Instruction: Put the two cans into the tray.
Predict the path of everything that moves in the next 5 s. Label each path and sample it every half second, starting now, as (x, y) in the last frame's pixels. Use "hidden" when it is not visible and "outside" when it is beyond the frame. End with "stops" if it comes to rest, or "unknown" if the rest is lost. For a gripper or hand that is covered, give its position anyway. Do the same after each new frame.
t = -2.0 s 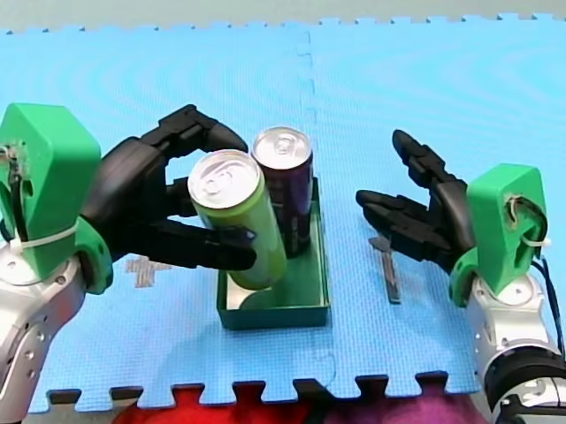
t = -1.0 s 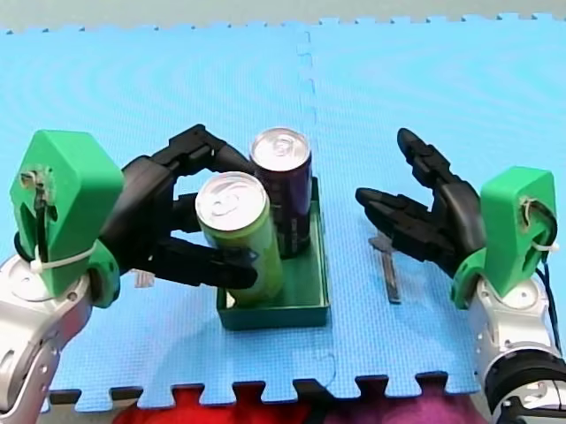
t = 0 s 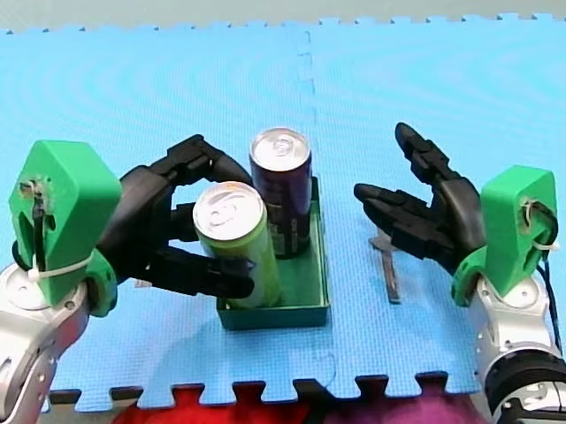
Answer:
green can: (241, 246) (237, 248) (239, 253) (245, 247) (252, 239) (256, 233) (253, 240) (249, 248) stops
robot's left hand: (265, 233) (260, 236) (257, 244) (263, 238) (276, 220) (275, 219) (275, 225) (268, 241) stops
robot's right hand: (365, 191) (364, 191) (360, 194) (359, 195) (358, 202) (356, 206) (360, 201) (365, 195) stops

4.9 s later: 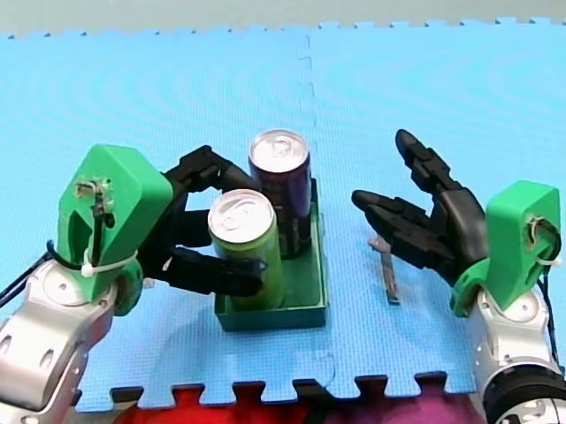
robot's left hand: (265, 244) (250, 252) (248, 256) (247, 253) (245, 249) (244, 246) (240, 246) (209, 244) (204, 246) (138, 245) (95, 241)

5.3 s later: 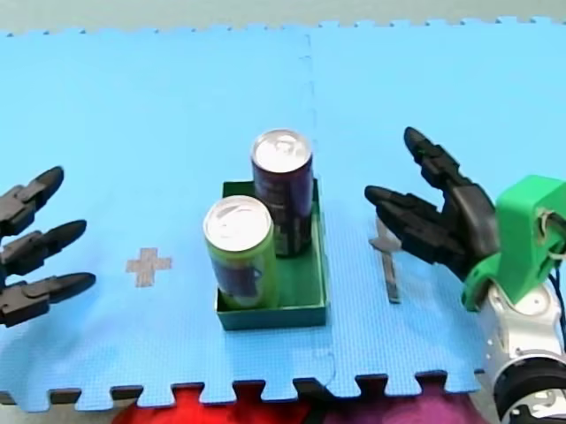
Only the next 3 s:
robot's left hand: (85, 243) (84, 258) (87, 258) (86, 248) (110, 245) (102, 250) (95, 260)
robot's right hand: (377, 193) (377, 196) (376, 199) (375, 202) (368, 215) (388, 239) (396, 230)

